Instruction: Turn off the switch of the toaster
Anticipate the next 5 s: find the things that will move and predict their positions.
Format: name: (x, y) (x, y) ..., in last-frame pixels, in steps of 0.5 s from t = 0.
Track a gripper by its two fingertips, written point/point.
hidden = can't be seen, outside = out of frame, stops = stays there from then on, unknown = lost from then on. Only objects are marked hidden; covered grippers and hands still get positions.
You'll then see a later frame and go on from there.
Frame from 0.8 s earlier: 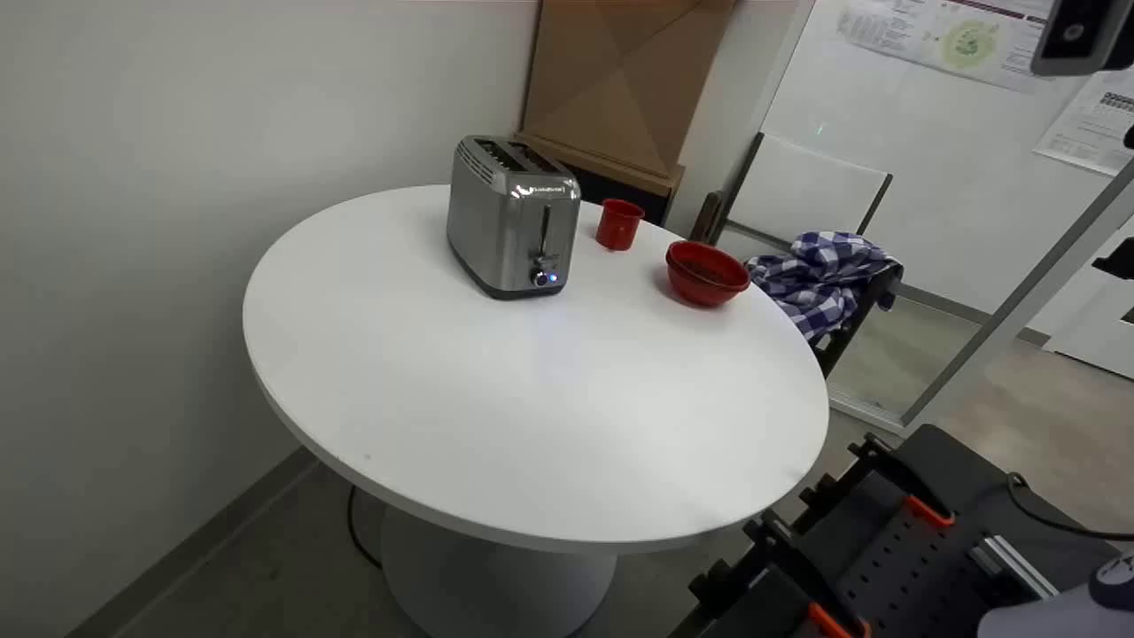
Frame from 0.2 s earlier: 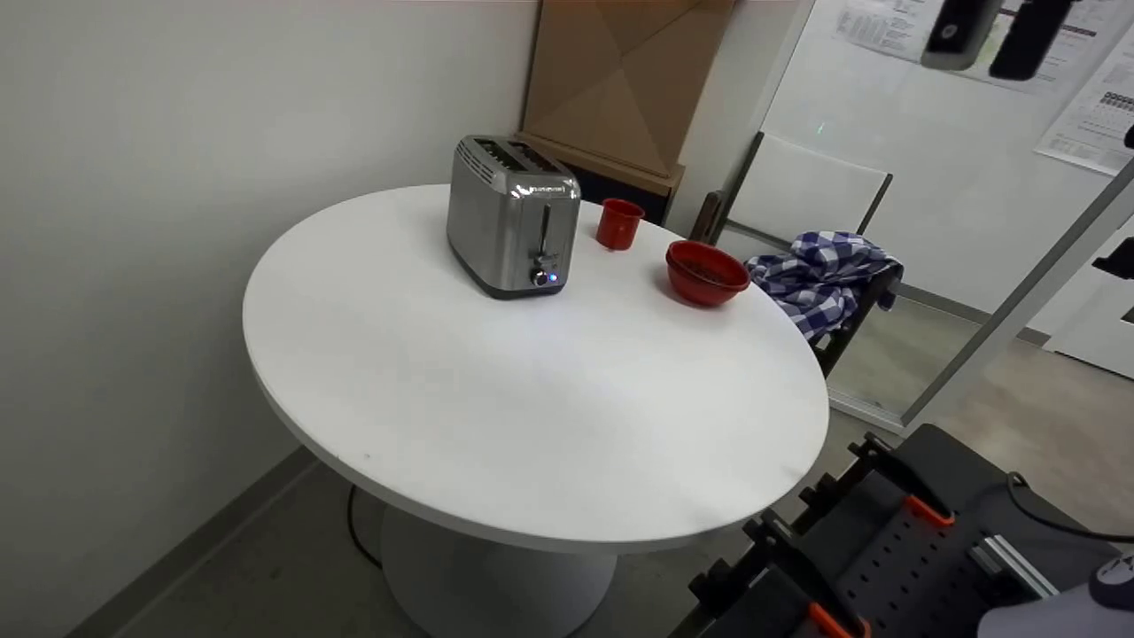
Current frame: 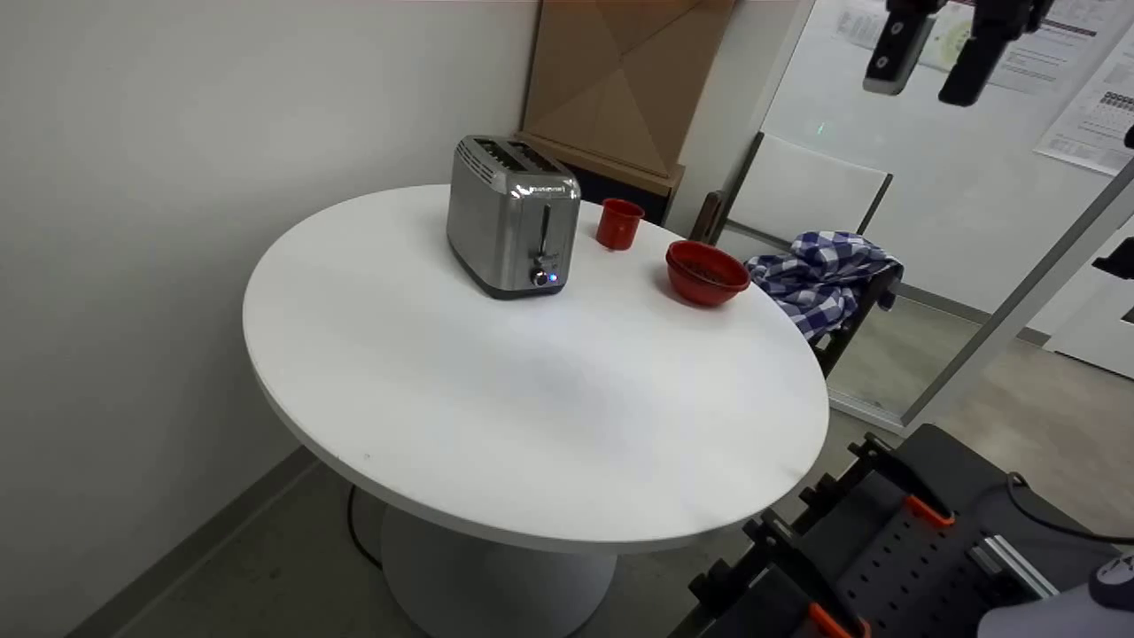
gripper: (948, 102)/(877, 94) (857, 173)/(792, 184) (775, 218)/(721, 240) (714, 247)/(663, 270) (672, 256)/(621, 276) (651, 275)/(598, 289) (648, 280)/(596, 293) (646, 281)/(594, 295) (642, 276)/(595, 293) (655, 272)/(611, 291) (637, 272)/(594, 292)

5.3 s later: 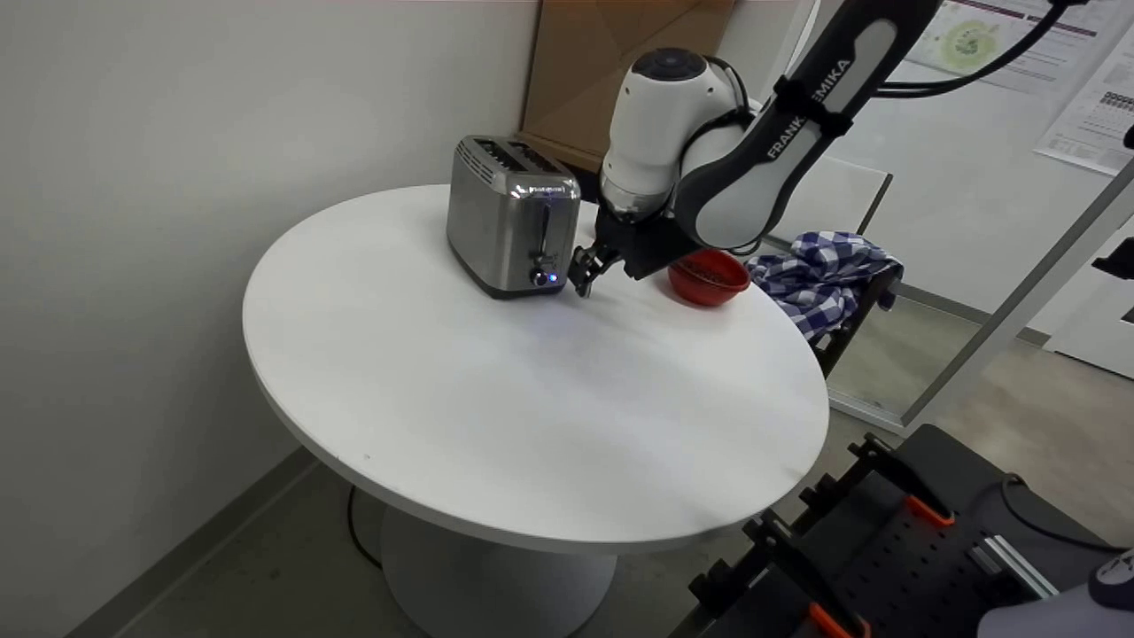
toaster lever: (544, 257) (544, 257) (544, 257) (544, 257) (544, 257) (545, 251) (550, 225) stops
gripper: (626, 273)/(583, 293) (614, 265)/(572, 284) (607, 267)/(565, 286) (605, 270)/(563, 289) (602, 257)/(559, 274) (597, 267)/(555, 286) (598, 258)/(555, 278) (586, 298)/(548, 323) (597, 291)/(561, 316) (590, 225)/(546, 236) (592, 162)/(546, 167)

